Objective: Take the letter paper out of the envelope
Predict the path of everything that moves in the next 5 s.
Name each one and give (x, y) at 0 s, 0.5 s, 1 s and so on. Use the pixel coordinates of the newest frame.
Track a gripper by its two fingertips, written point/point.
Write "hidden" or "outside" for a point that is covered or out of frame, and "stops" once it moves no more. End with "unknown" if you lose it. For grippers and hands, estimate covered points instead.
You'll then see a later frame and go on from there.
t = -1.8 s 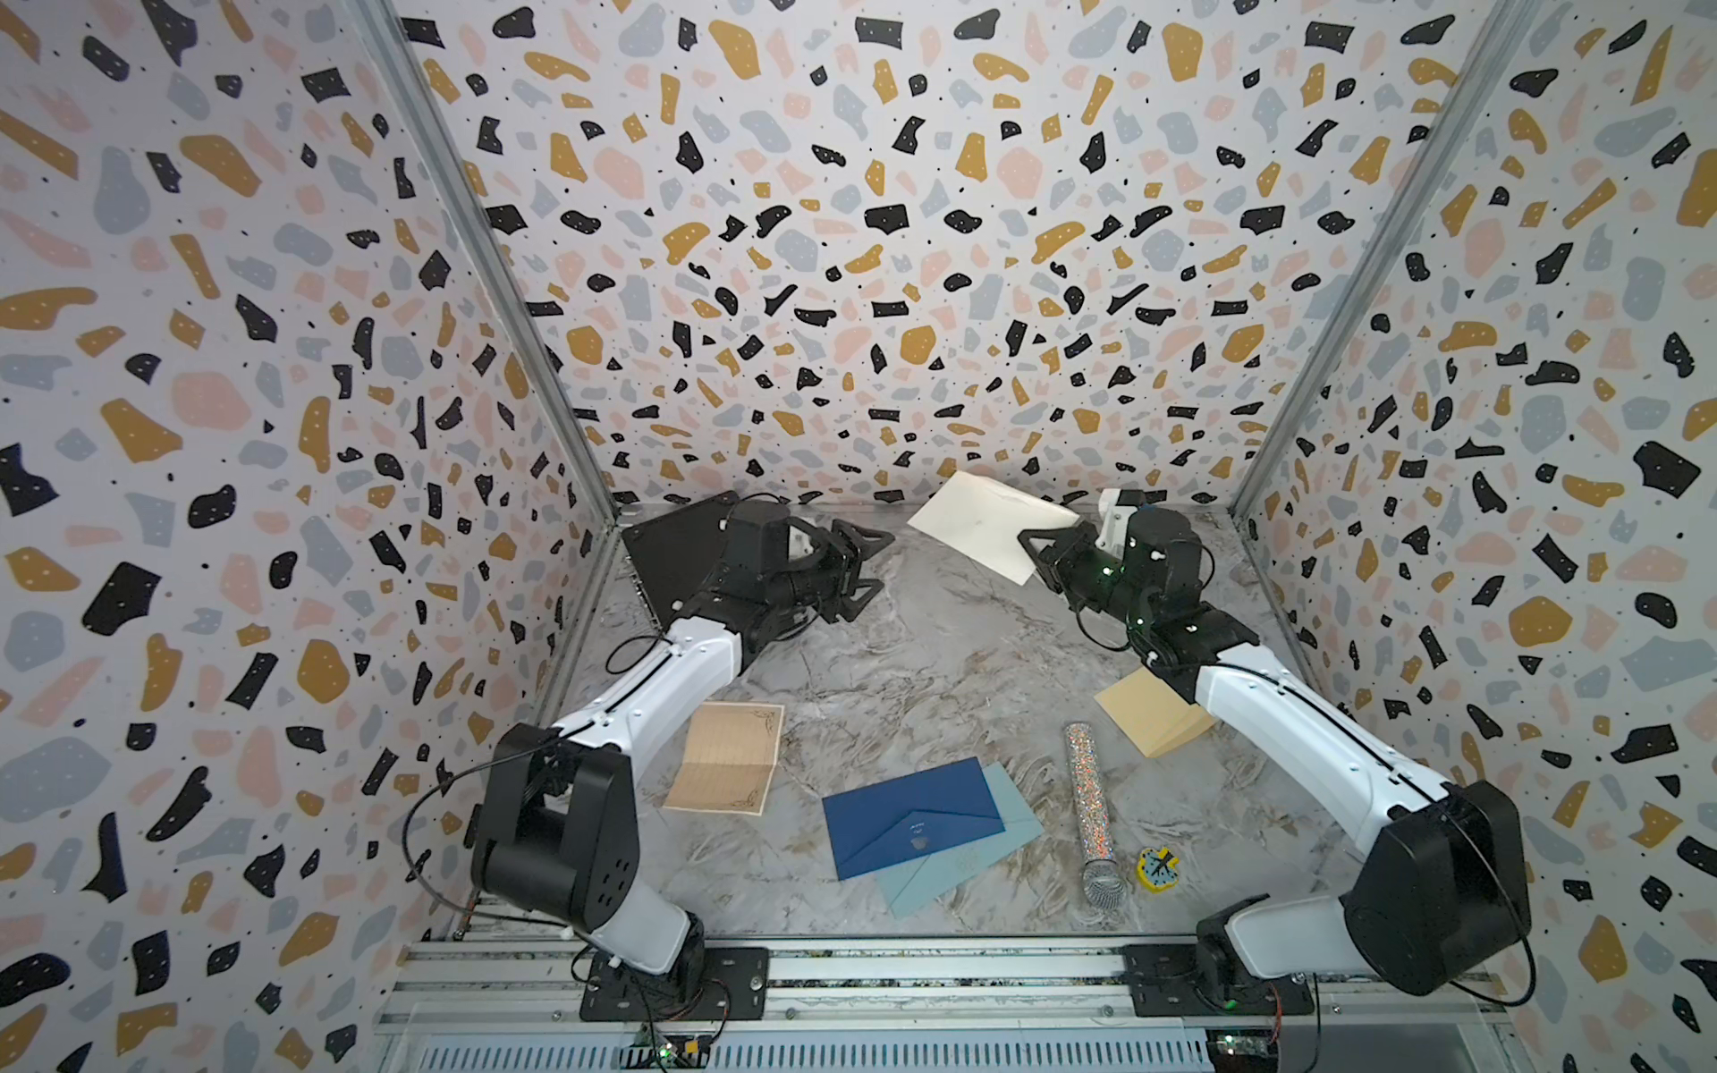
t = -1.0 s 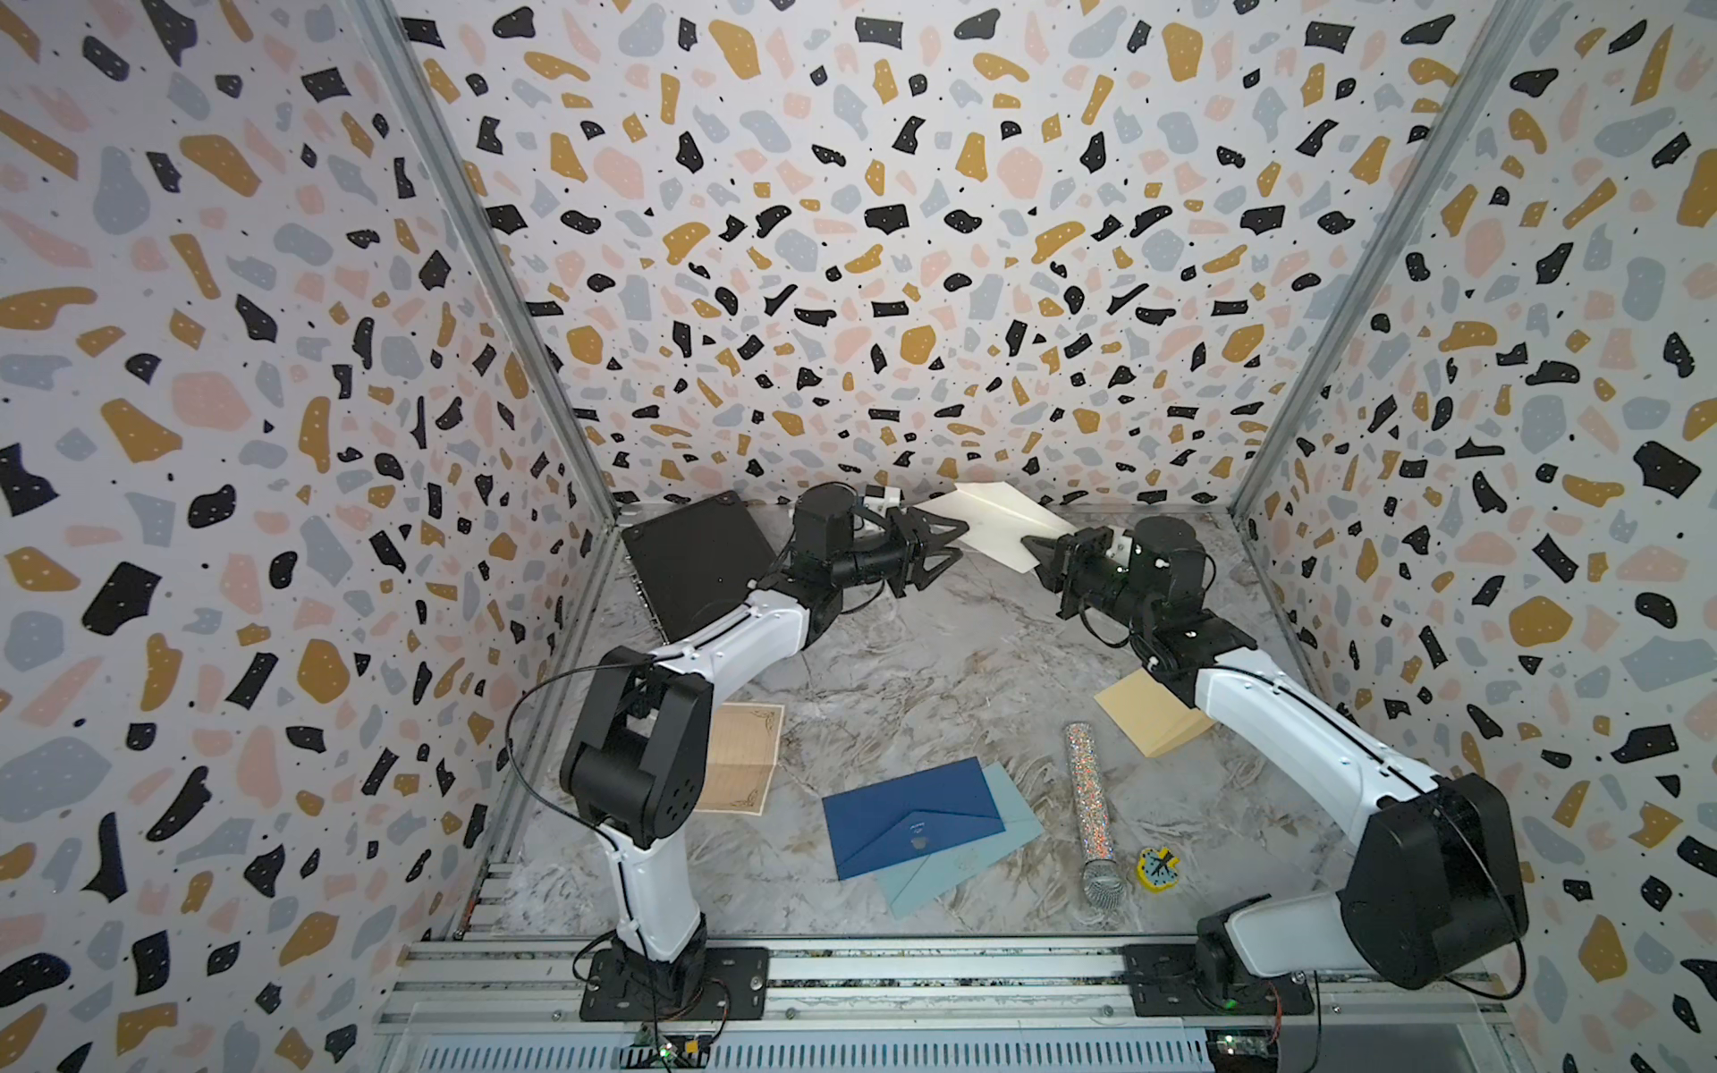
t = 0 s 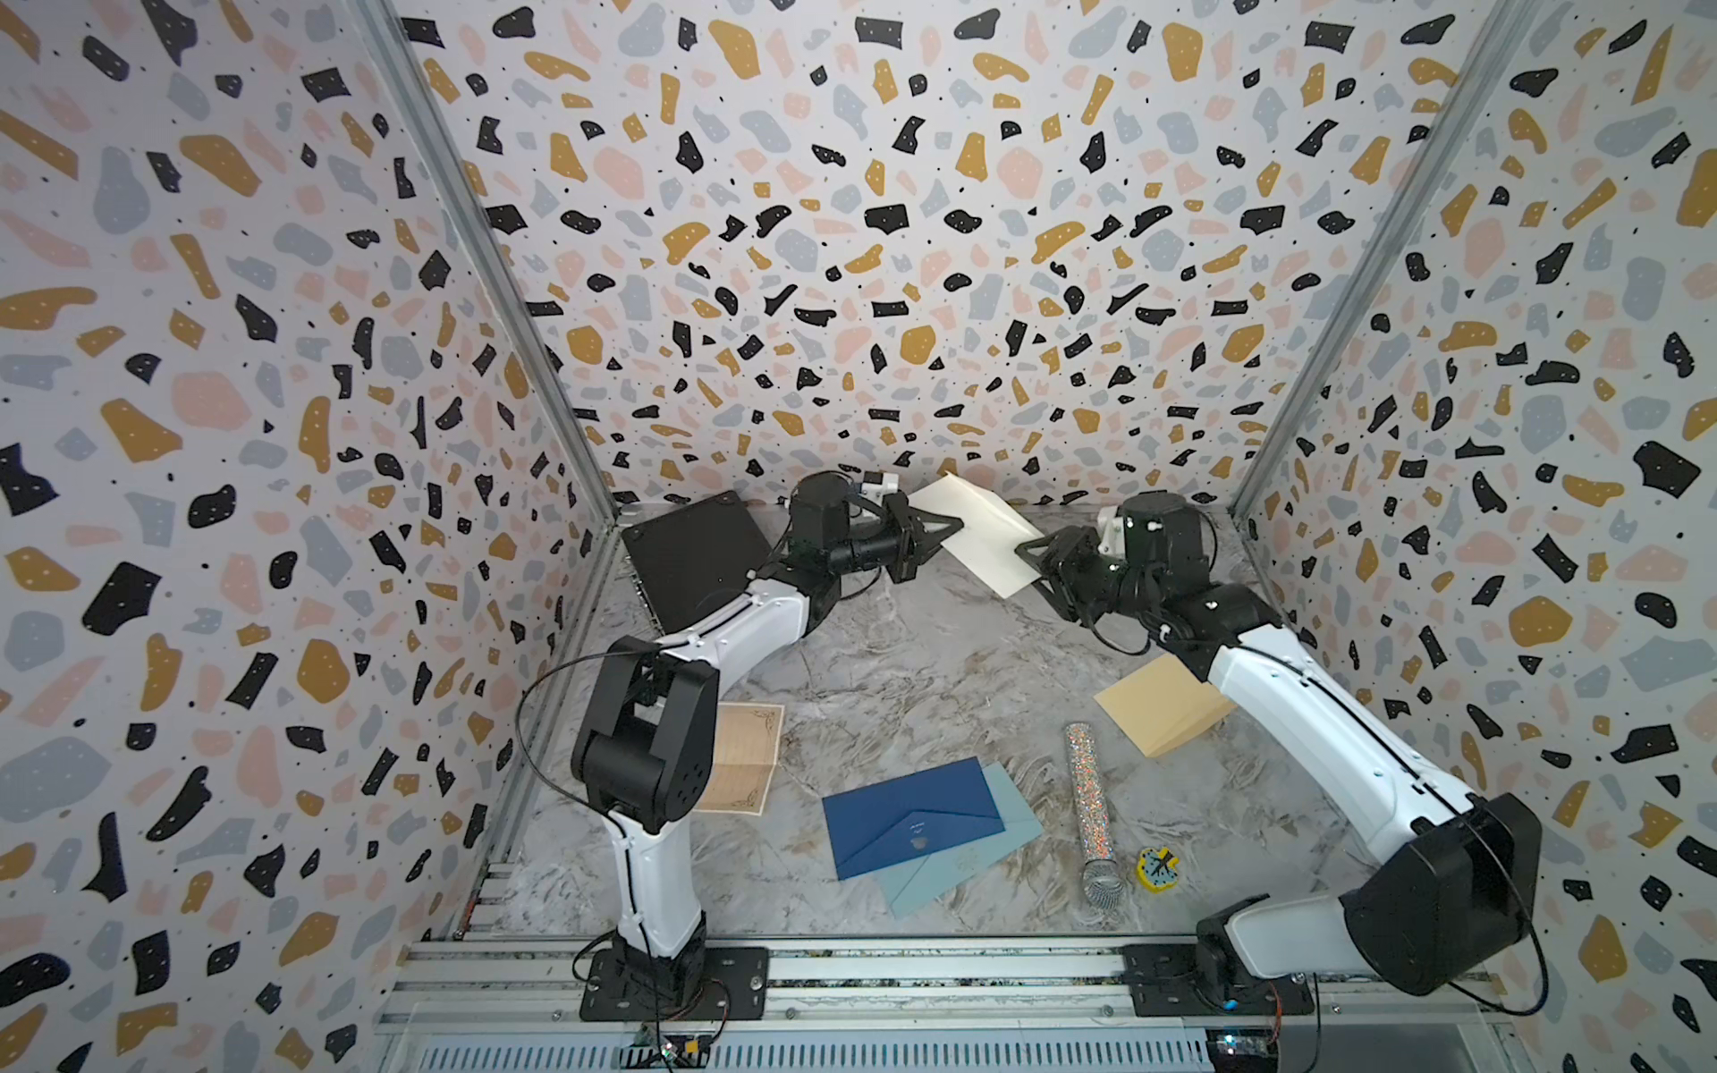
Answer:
cream envelope: (982, 534) (960, 563) (958, 577) (960, 590) (979, 594) (990, 590) (991, 575) (992, 561) stops
robot's left gripper: (961, 525)/(962, 524) (946, 550)/(947, 549) (949, 563)/(949, 562) (947, 578)/(948, 577) (962, 579)/(963, 578) (971, 576)/(972, 575) (972, 559)/(972, 558) (969, 546)/(969, 545) stops
robot's right gripper: (1018, 548)/(1032, 575) (1016, 598)/(1063, 603) (1012, 608)/(1056, 607) (1012, 618)/(1062, 606) (1004, 615)/(1053, 603) (1024, 591)/(1056, 593) (1026, 574)/(1040, 582) (1021, 565)/(1030, 577) (1021, 573)/(1026, 586) (1020, 586)/(1024, 596) (1022, 580)/(1022, 580)

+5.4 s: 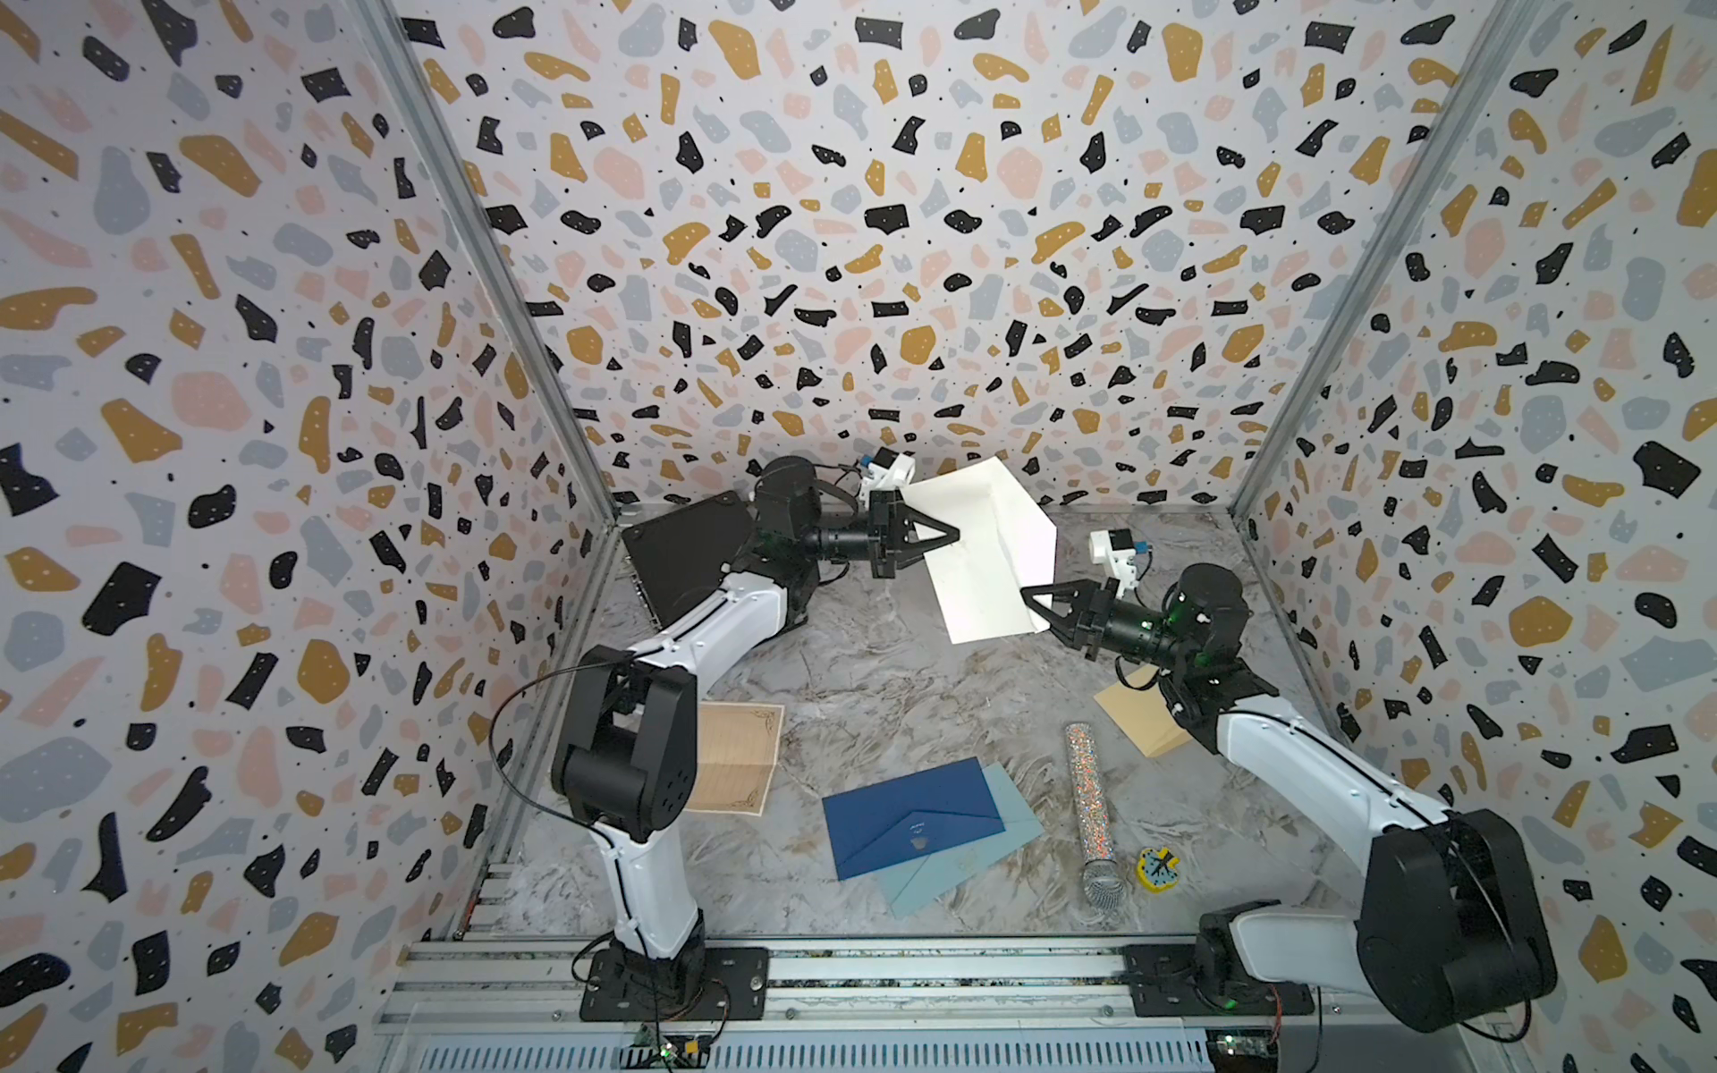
cream envelope: (982, 550) (992, 560) (1028, 562) (1028, 581) (1011, 592) (1007, 586) (1011, 586) (1009, 591) (997, 594) (985, 598) (985, 612)
robot's left gripper: (959, 537)/(959, 536) (956, 537)/(956, 535) (930, 571)/(946, 552) (1011, 527)/(1014, 524) (1018, 533)/(1019, 532) (1010, 547)/(1011, 546) (1003, 552)/(1004, 551) (991, 566)/(992, 565) (1001, 545)/(1002, 544) (1004, 549)/(1005, 548) (998, 565)/(999, 565)
robot's right gripper: (1020, 593)/(1020, 597) (1021, 585)/(1020, 586) (1071, 589)/(1071, 589) (1065, 606)/(1067, 606) (1048, 604)/(1050, 604) (1035, 611)/(1036, 611) (1029, 613)/(1031, 612) (1027, 618)/(1028, 617) (1020, 620)/(1022, 619) (1005, 616)/(1007, 616) (1001, 620)/(1002, 620)

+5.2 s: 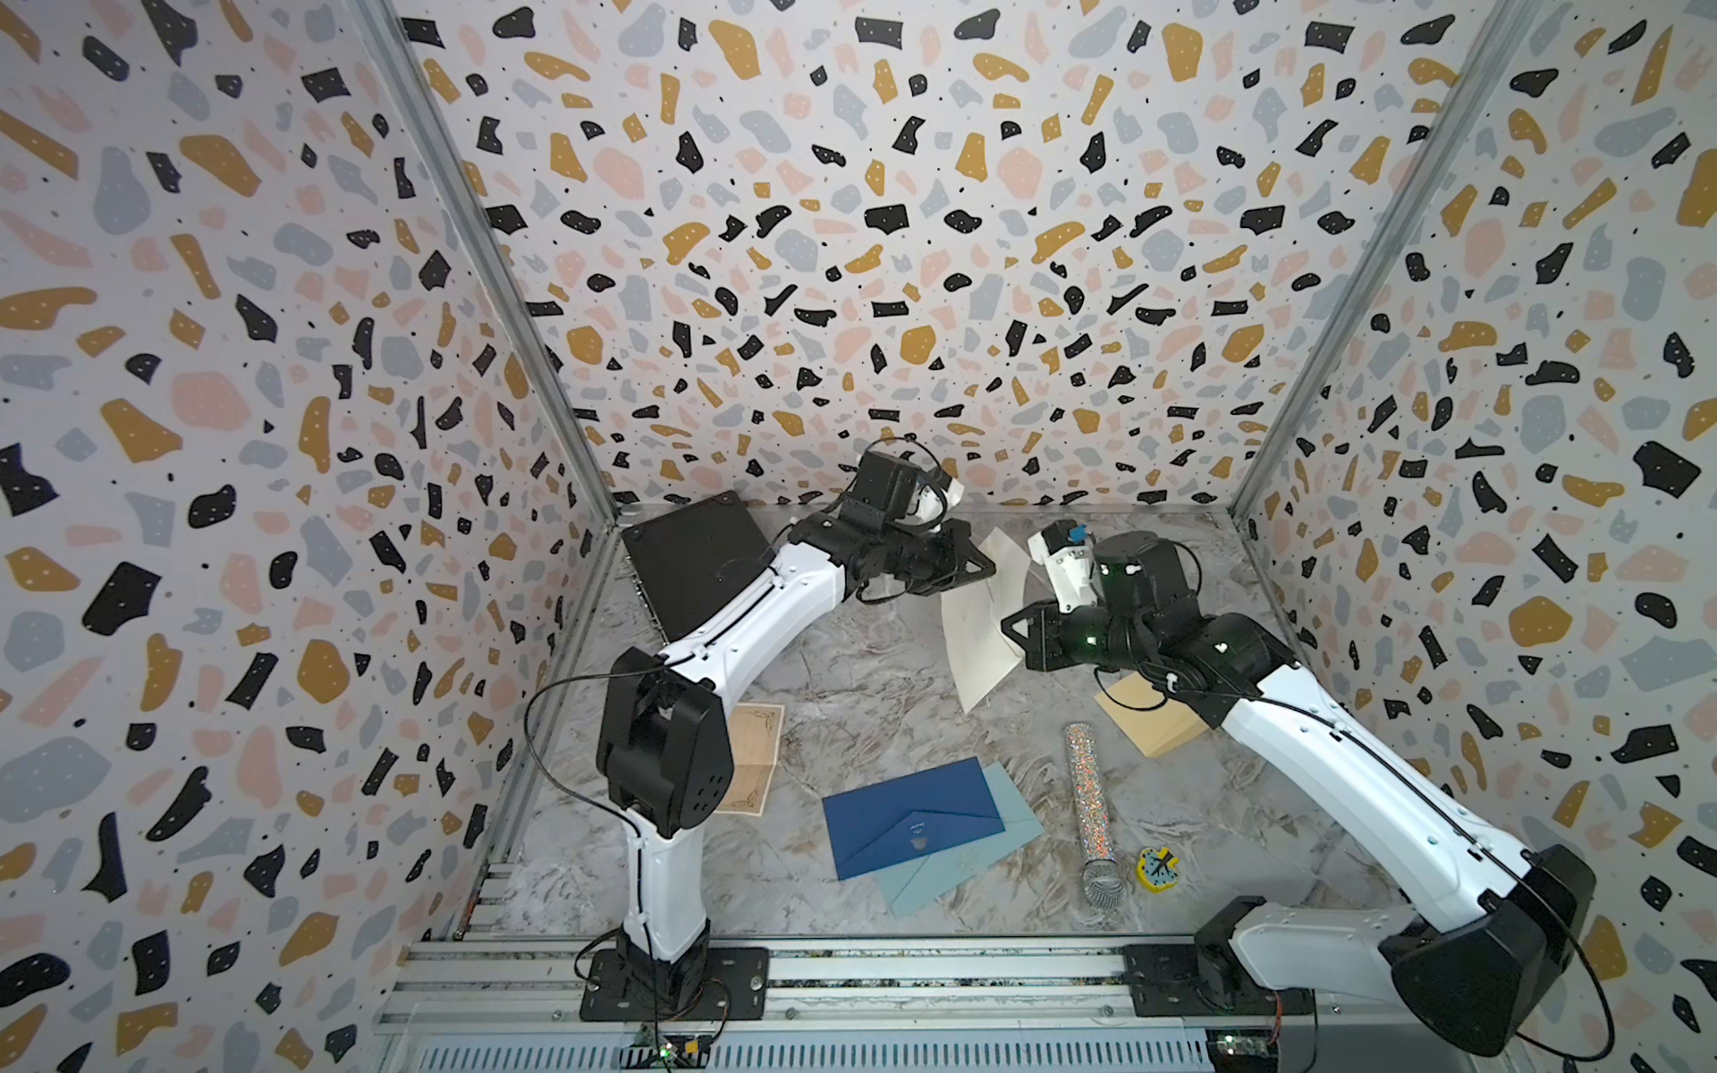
cream envelope: (985, 617) (986, 617) (987, 617) (989, 622) (995, 631) (1019, 626) (1071, 607) (1102, 589) (1116, 586) stops
white letter paper with blue border: hidden hidden hidden hidden hidden hidden (982, 579) (970, 623) (966, 637) (960, 618) (957, 596)
robot's left gripper: (993, 570)/(994, 569) (978, 579)/(981, 578) (970, 593)/(980, 589) (971, 608)/(984, 601) (974, 615)/(976, 614) (982, 598)/(983, 597) (975, 563)/(976, 562) (953, 628)/(954, 627) (953, 622)/(954, 621) (944, 608)/(945, 607) (940, 577)/(941, 575)
robot's right gripper: (1004, 625)/(1005, 625) (1014, 628)/(1015, 628) (1014, 633)/(1015, 632) (1003, 636)/(1005, 634) (997, 626)/(999, 625) (1010, 628)/(1012, 627) (1075, 613)/(1077, 613) (1130, 592)/(1132, 592) (1152, 601)/(1160, 607) (1161, 587)/(1192, 611) (1098, 548)/(1123, 575)

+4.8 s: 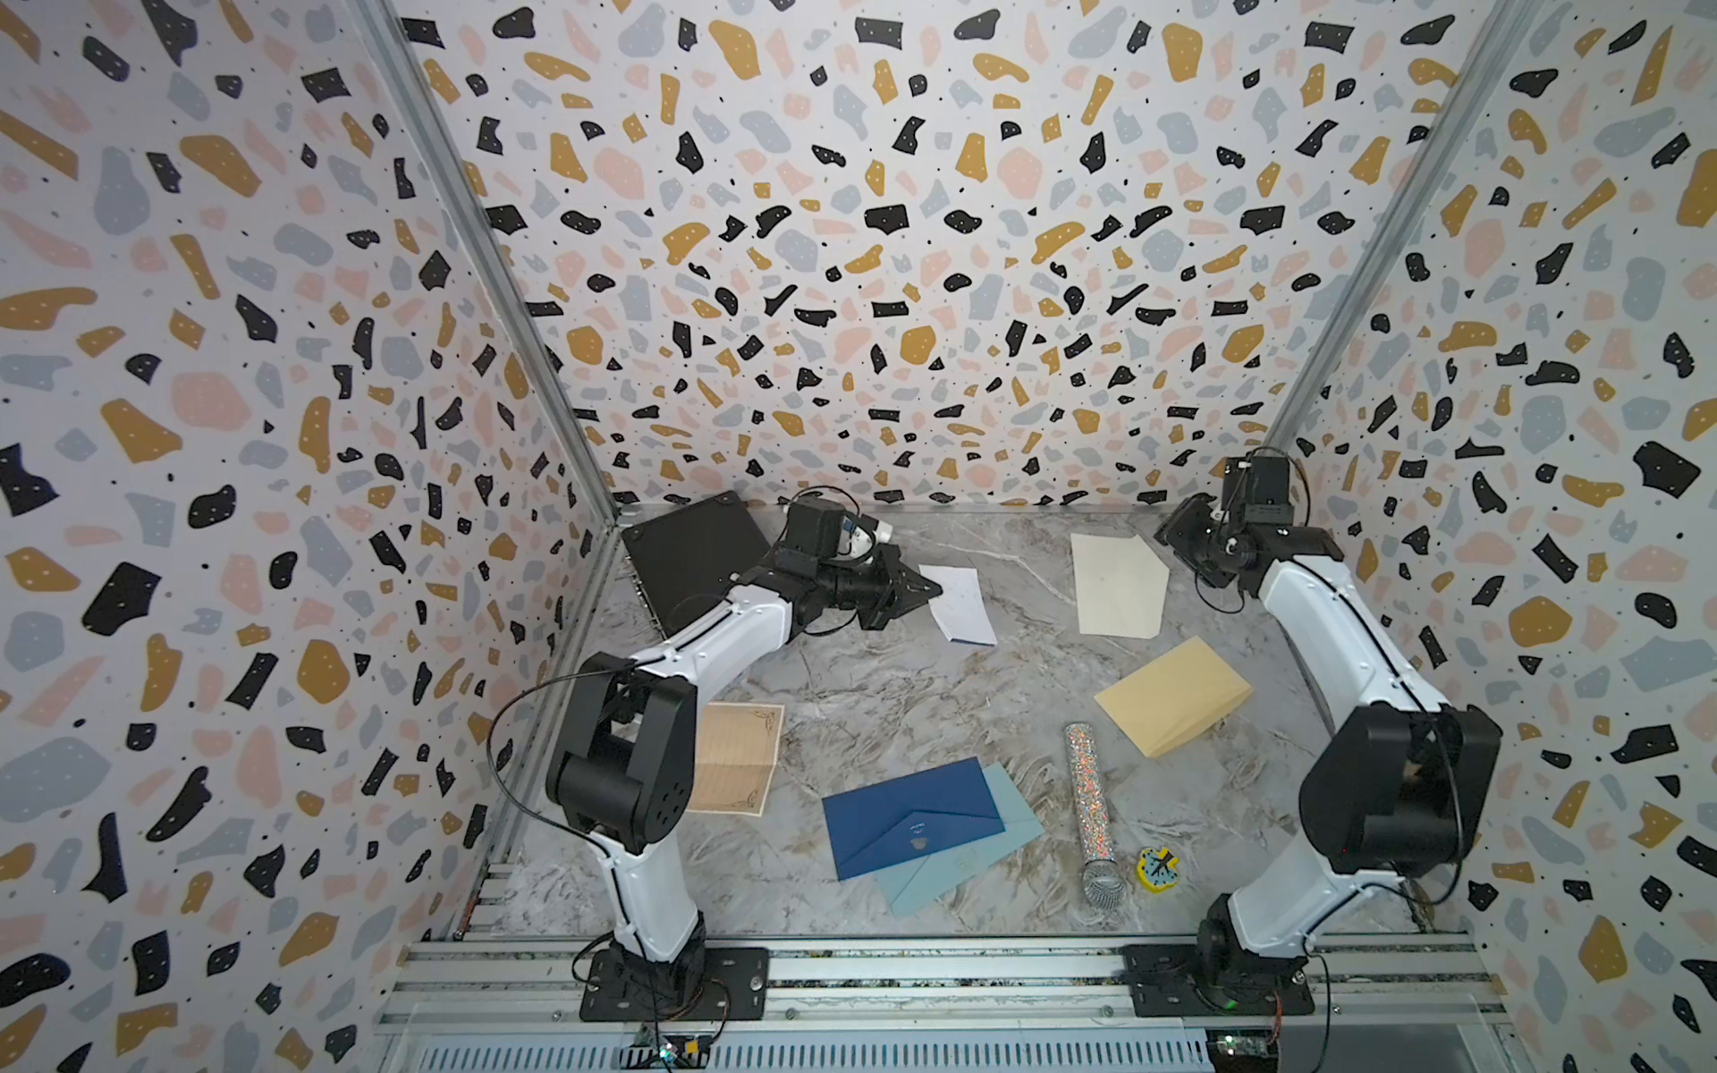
white letter paper with blue border: (955, 604) (960, 585) (966, 574) (971, 577) (971, 579) (976, 566) (987, 571) (998, 577) (1006, 594) (998, 601) (992, 602)
robot's left gripper: (940, 592)/(941, 591) (943, 567)/(944, 566) (948, 566)/(948, 565) (952, 566)/(952, 565) (954, 570)/(954, 569) (957, 560)/(958, 559) (968, 565)/(969, 564) (977, 569)/(978, 564) (946, 568)/(957, 534) (946, 616)/(966, 587) (941, 641)/(963, 618)
robot's right gripper: (1161, 527)/(1191, 553) (1042, 582)/(1057, 613) (1009, 568)/(1016, 596) (1005, 572)/(1011, 598) (1004, 571)/(1007, 594) (1003, 564)/(1004, 587) (993, 571)/(994, 589) (998, 592)/(998, 593) (1036, 620)/(1037, 619) (1019, 632)/(1019, 631) (1005, 636)/(1006, 634)

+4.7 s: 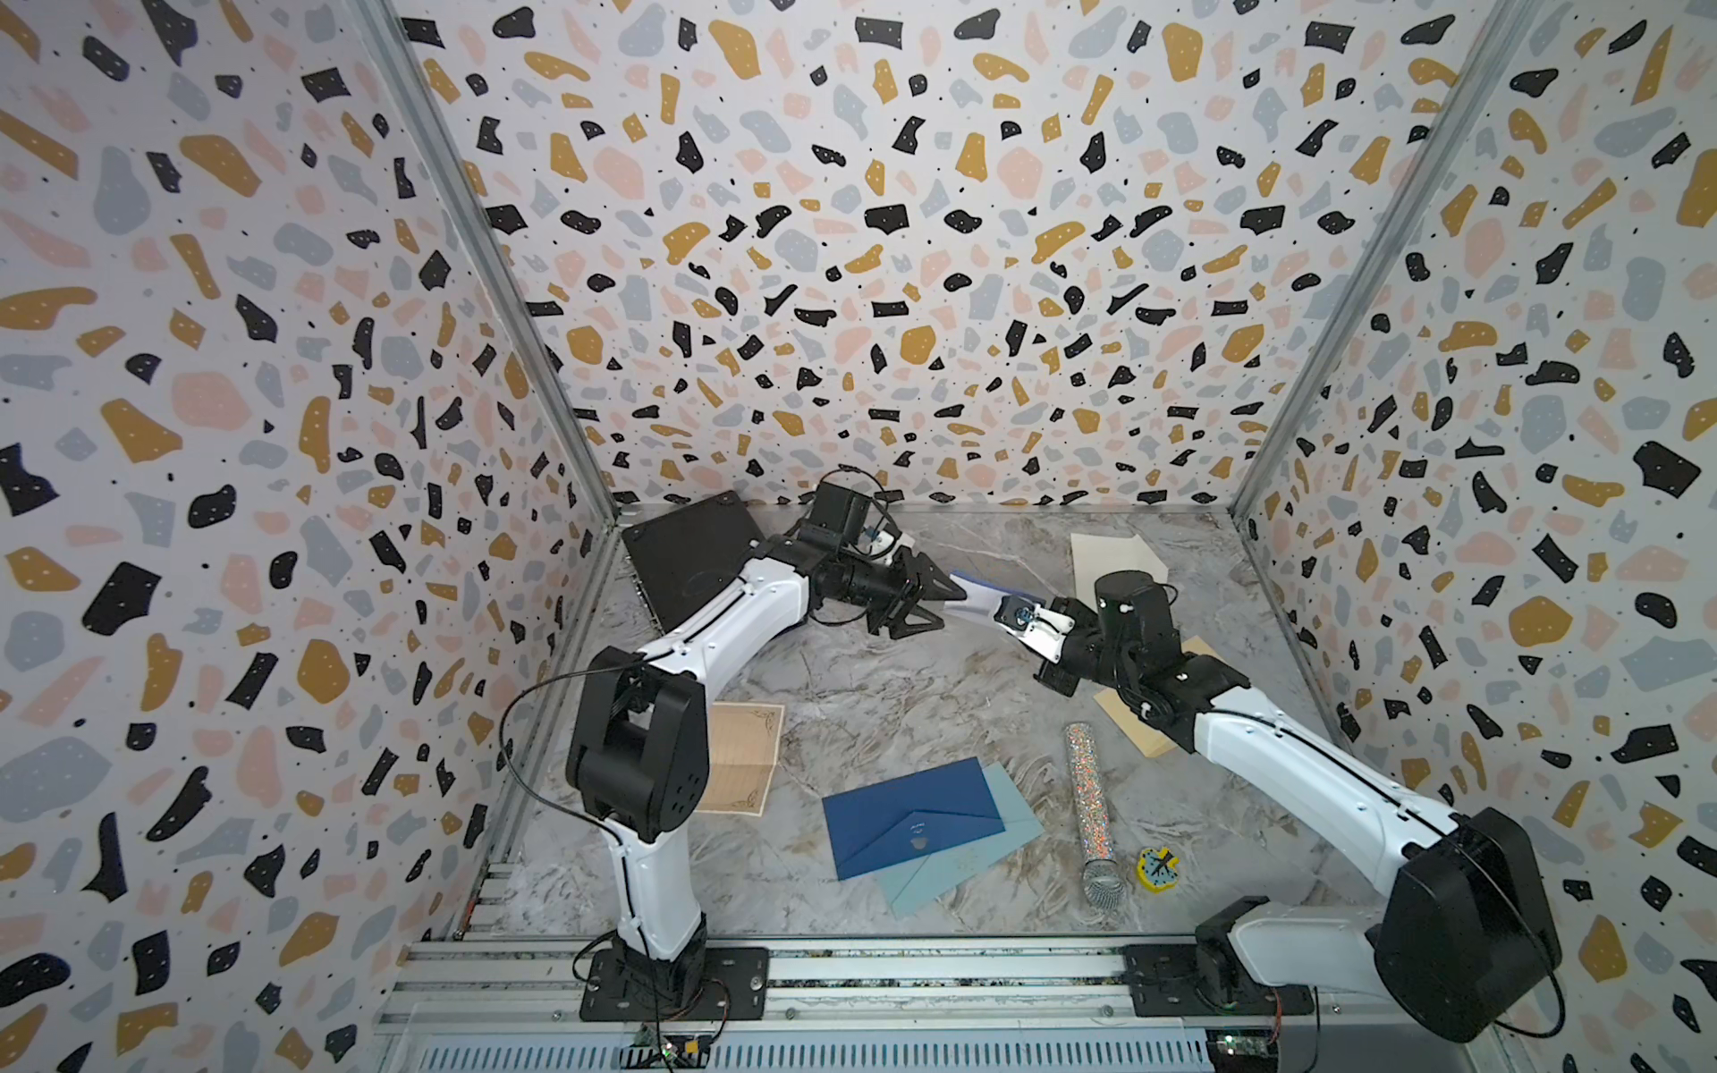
white letter paper with blue border: (990, 601) (993, 604) (983, 600) (973, 596) (960, 578) (943, 570) (904, 616) (854, 662) (837, 678) stops
robot's left gripper: (945, 623)/(966, 597) (945, 638)/(964, 617) (959, 630)/(960, 628) (953, 589)/(954, 587) (949, 578)/(949, 577) (922, 554)/(923, 553) (879, 599)/(880, 598) (835, 657)/(836, 657) (812, 668)/(813, 668) (794, 669)/(809, 673) (787, 660)/(813, 664)
robot's right gripper: (1010, 631)/(1011, 630) (1004, 640)/(1004, 639) (1006, 631)/(1007, 629) (1008, 648)/(1011, 642) (1004, 652)/(1016, 636) (1010, 570)/(1051, 566) (999, 599)/(1033, 612) (1007, 627)/(1042, 640) (1004, 631)/(1038, 644) (1004, 656)/(1040, 669) (1007, 665)/(1044, 679)

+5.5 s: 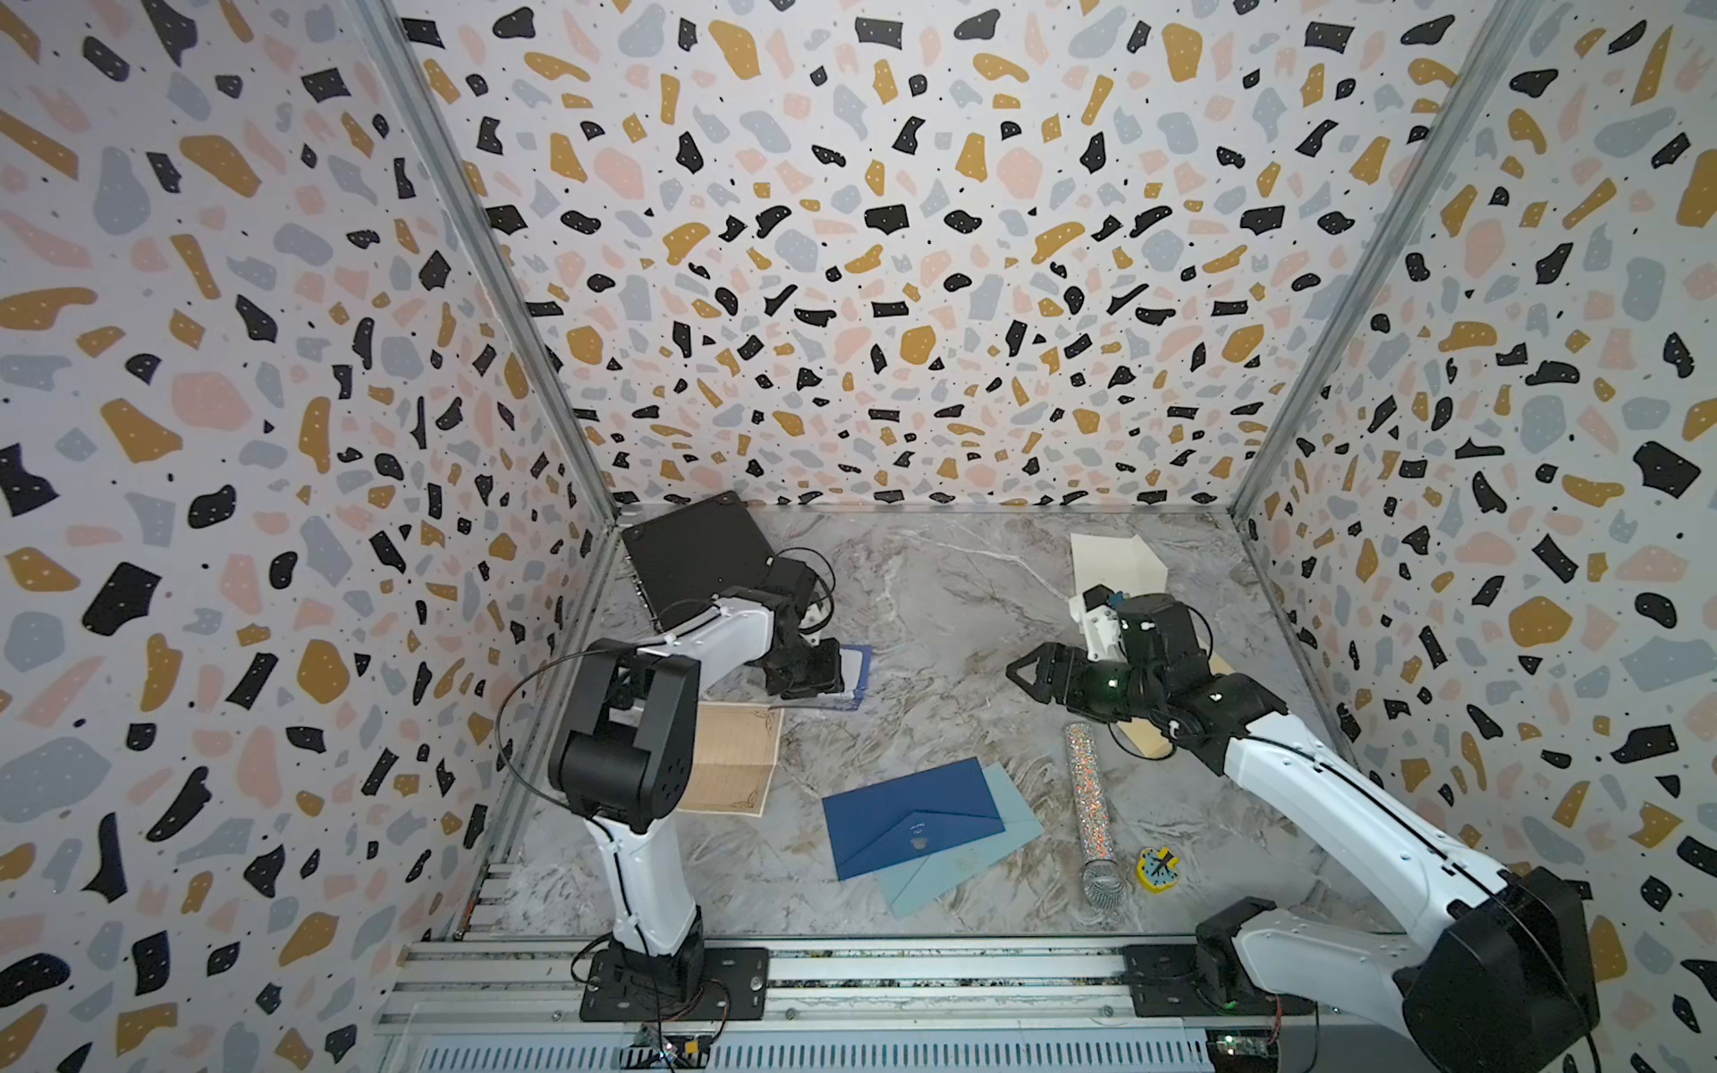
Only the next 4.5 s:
dark blue envelope: (912, 818) (912, 818) (912, 818) (912, 818) (912, 818) (912, 818) (910, 817) (911, 801) (940, 742) (960, 628)
robot's left gripper: (818, 693)/(843, 688) (824, 699)/(855, 688) (825, 699)/(859, 685) (833, 676)/(866, 661) (922, 743)/(948, 748) (916, 808)/(945, 823) (922, 821)/(939, 831) (932, 810)/(933, 811) (974, 723)/(975, 723) (960, 588)/(961, 587)
robot's right gripper: (1008, 671)/(1045, 685) (1008, 675)/(1046, 690) (1010, 680)/(1047, 694) (1010, 707)/(1049, 713) (1017, 714)/(1056, 719) (1040, 735)/(1079, 739) (1041, 747)/(1079, 755) (1039, 748)/(1077, 756) (1049, 736)/(1089, 743) (1043, 695)/(1090, 668)

